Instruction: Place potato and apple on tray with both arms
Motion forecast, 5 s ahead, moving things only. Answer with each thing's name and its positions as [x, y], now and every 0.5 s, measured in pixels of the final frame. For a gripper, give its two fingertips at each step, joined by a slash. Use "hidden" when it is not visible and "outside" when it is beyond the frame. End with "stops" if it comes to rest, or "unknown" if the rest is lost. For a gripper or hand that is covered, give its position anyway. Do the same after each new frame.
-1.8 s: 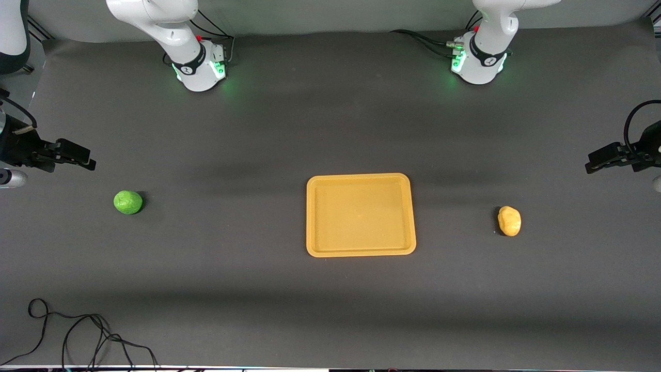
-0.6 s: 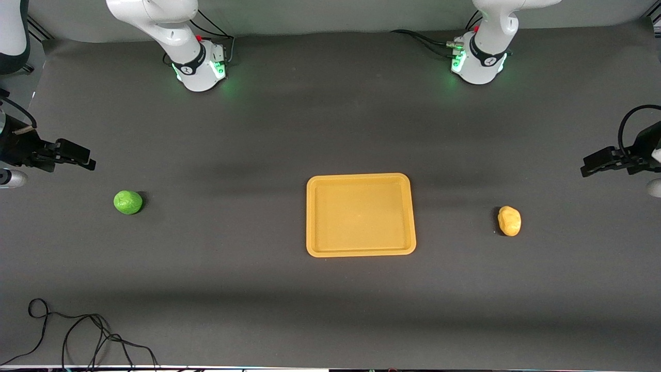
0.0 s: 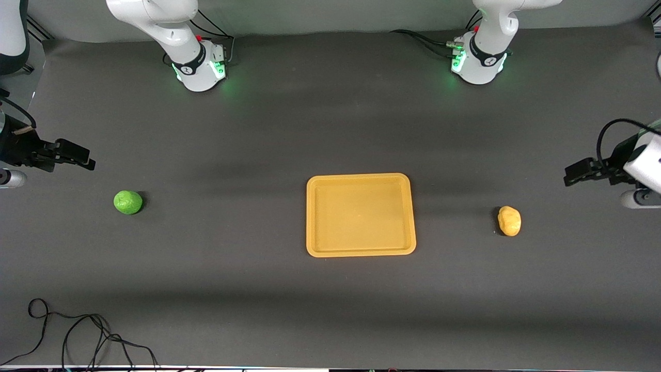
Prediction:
robot's left gripper: [568, 183]/[609, 181] [533, 205]/[570, 206] [512, 211]/[547, 213] [501, 220]/[532, 222] [500, 222]/[527, 222] [502, 222]/[519, 222] [506, 221]/[524, 221] [479, 221]/[498, 217] [410, 212]/[428, 207] [378, 211]/[394, 206] [387, 211]/[404, 206]
robot's right gripper: [55, 168]/[92, 166] [54, 168]/[91, 166] [54, 168]/[91, 166] [53, 167]/[91, 166] [53, 167]/[89, 166] [54, 167]/[91, 166] [42, 170]/[80, 169] [16, 165]/[51, 162] [34, 173]/[69, 167] [74, 186]/[104, 182] [102, 198]/[128, 193]

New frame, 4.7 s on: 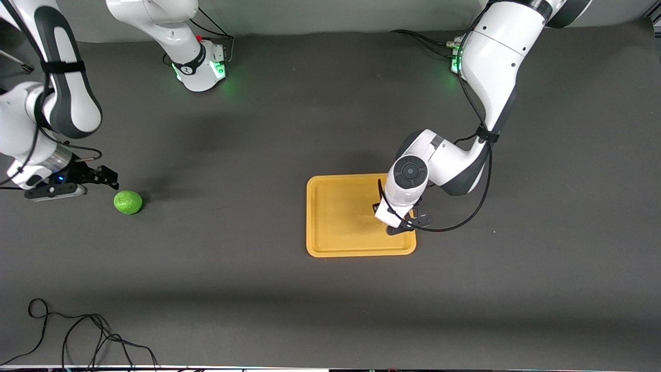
green apple: [128, 202] [120, 208] [111, 215] [95, 217] [61, 202] [191, 200] [327, 172] [341, 186] [352, 201] [353, 210] [351, 212]
robot's left gripper: [386, 212]/[402, 208] [386, 213]/[408, 207] [426, 225]/[456, 215] [484, 232]/[518, 223] [500, 219]/[537, 213] [515, 213]/[552, 209] [536, 202]/[575, 197] [544, 201]/[583, 198] [552, 197]/[591, 195] [568, 176]/[610, 177] [579, 175]/[622, 177]
robot's right gripper: [88, 192]/[116, 188] [109, 202]/[134, 198] [116, 205]/[135, 202] [88, 221]/[109, 214] [50, 202]/[77, 196] [181, 196]/[209, 197] [311, 172]/[337, 178] [331, 188]/[354, 194] [342, 200]/[363, 206] [342, 208]/[362, 213] [341, 204]/[367, 211]

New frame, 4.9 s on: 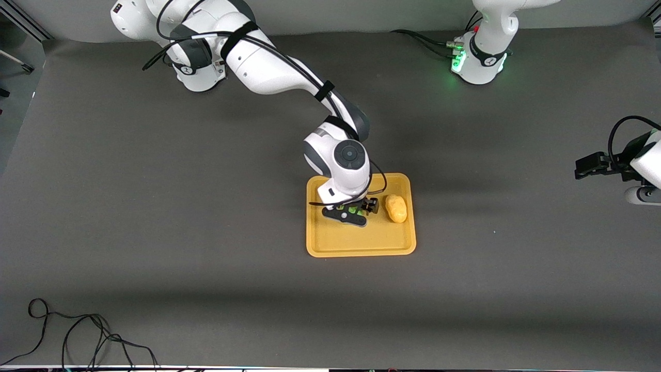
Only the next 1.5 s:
robot's right gripper: [340, 206]/[366, 213] [326, 189]/[356, 199] [234, 182]/[271, 191] [135, 170]/[173, 174]

